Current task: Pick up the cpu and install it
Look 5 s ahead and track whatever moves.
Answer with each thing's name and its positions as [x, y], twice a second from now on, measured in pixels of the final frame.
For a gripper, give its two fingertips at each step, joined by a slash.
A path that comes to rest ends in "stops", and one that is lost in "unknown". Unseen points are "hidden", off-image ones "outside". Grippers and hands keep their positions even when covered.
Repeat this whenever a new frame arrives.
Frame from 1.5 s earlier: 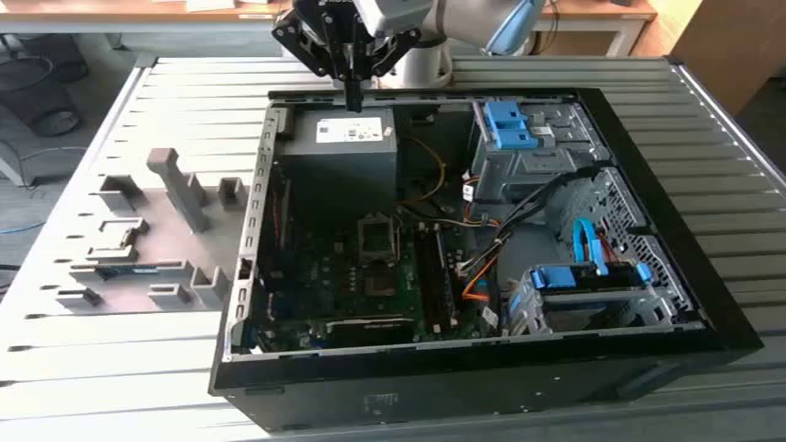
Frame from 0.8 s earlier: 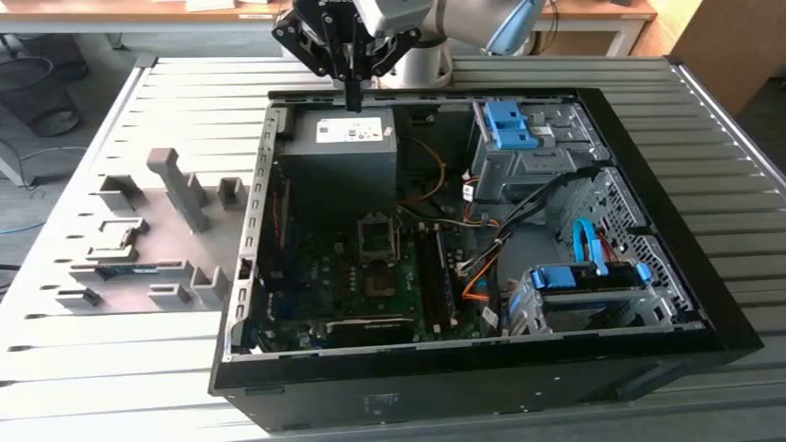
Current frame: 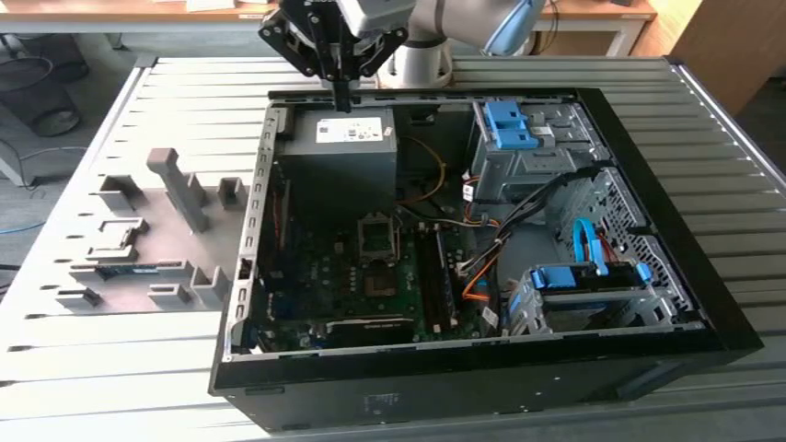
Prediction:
gripper: [342, 109]/[342, 109] [329, 109]/[329, 109] [316, 110]/[316, 110] [309, 110]/[309, 110] [304, 110]/[304, 110] [299, 110]/[299, 110] [295, 110]/[295, 110] [292, 110]/[292, 110] [287, 110]/[287, 110] [280, 111]/[280, 111] [274, 111]/[274, 111]

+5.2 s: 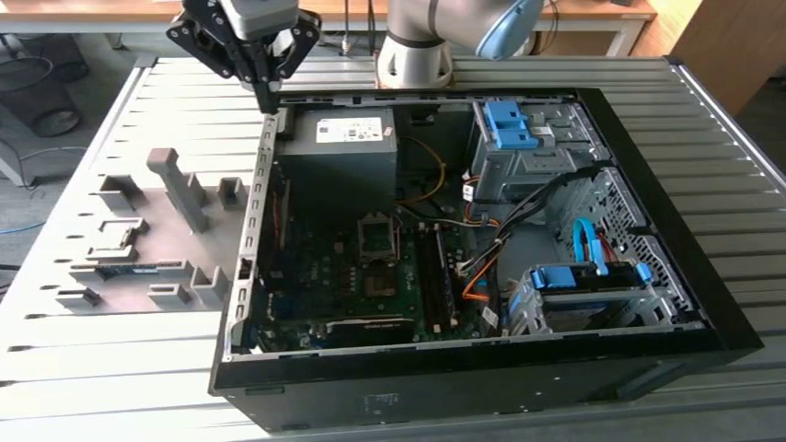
gripper: [272, 111]/[271, 111] [267, 111]/[267, 111] [262, 111]/[262, 111] [257, 111]/[257, 111] [250, 112]/[249, 112] [240, 112]/[240, 112] [232, 112]/[231, 112] [224, 113]/[223, 113] [216, 113]/[216, 113] [210, 113]/[209, 113] [203, 113]/[202, 113]

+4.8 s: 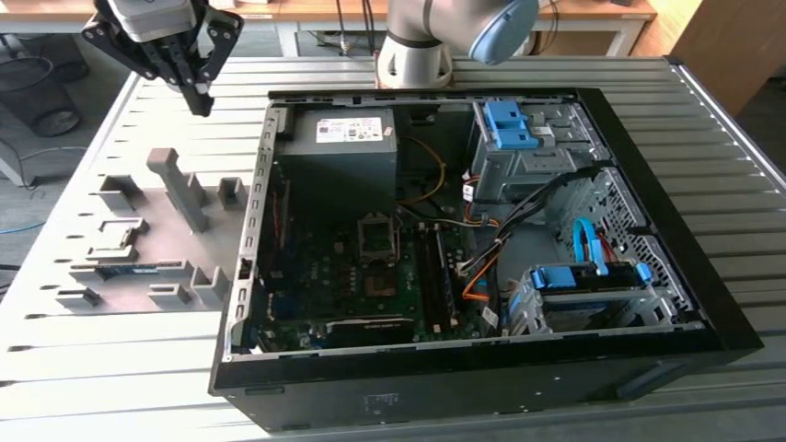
gripper: [205, 113]/[205, 113] [199, 114]/[198, 114] [190, 114]/[190, 114] [181, 114]/[180, 114] [169, 115]/[169, 115] [160, 117]/[160, 117] [148, 119]/[148, 119] [137, 120]/[137, 120] [128, 122]/[128, 122] [119, 124]/[118, 124] [110, 127]/[109, 127]

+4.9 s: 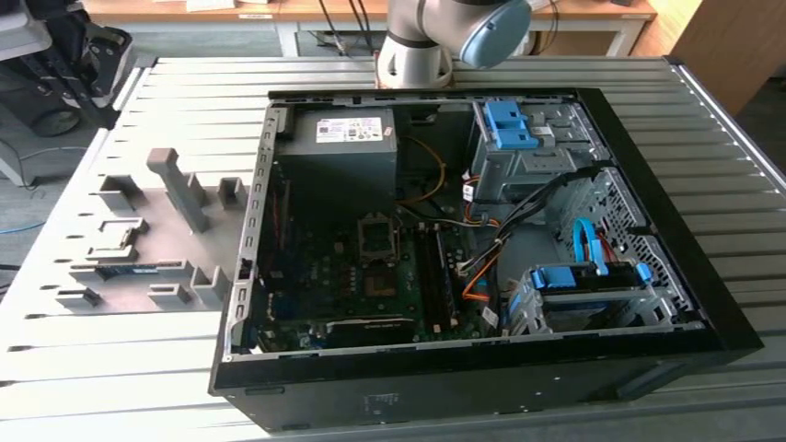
gripper: [111, 127]/[111, 127] [104, 130]/[103, 130] [98, 133]/[98, 133] [94, 136]/[94, 136] [89, 139]/[89, 139] [83, 141]/[83, 141] [78, 144]/[77, 144] [76, 147]/[76, 147] [73, 150]/[73, 150] [74, 154]/[74, 154] [77, 160]/[77, 160]

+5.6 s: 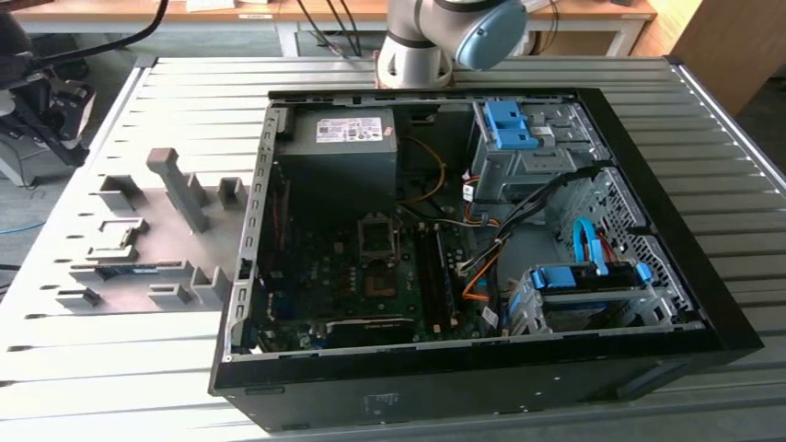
gripper: [82, 165]/[82, 165] [85, 168]/[84, 168] [87, 171]/[87, 171] [89, 174]/[89, 174] [92, 177]/[91, 177] [95, 181]/[95, 181] [97, 185]/[97, 185] [100, 188]/[100, 188] [103, 191]/[103, 191] [106, 194]/[105, 194] [108, 197]/[108, 197]

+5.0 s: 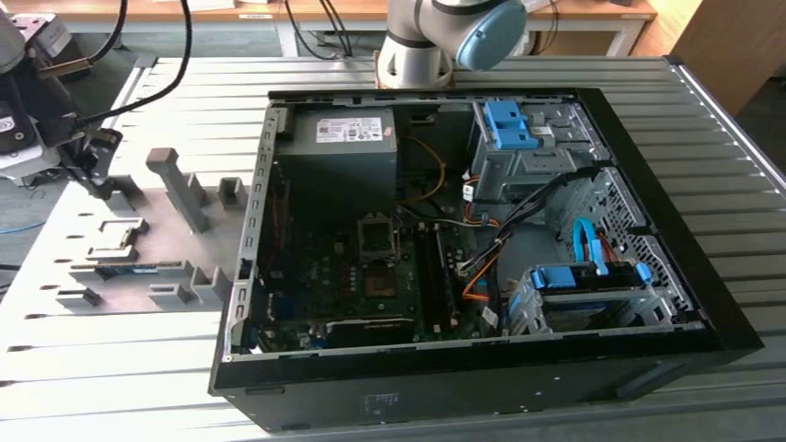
gripper: [108, 197]/[108, 197] [110, 200]/[110, 200] [112, 202]/[112, 202] [114, 205]/[114, 205] [117, 208]/[117, 208] [120, 211]/[119, 211] [116, 212]/[116, 212] [108, 217]/[108, 217] [107, 222]/[107, 222] stops

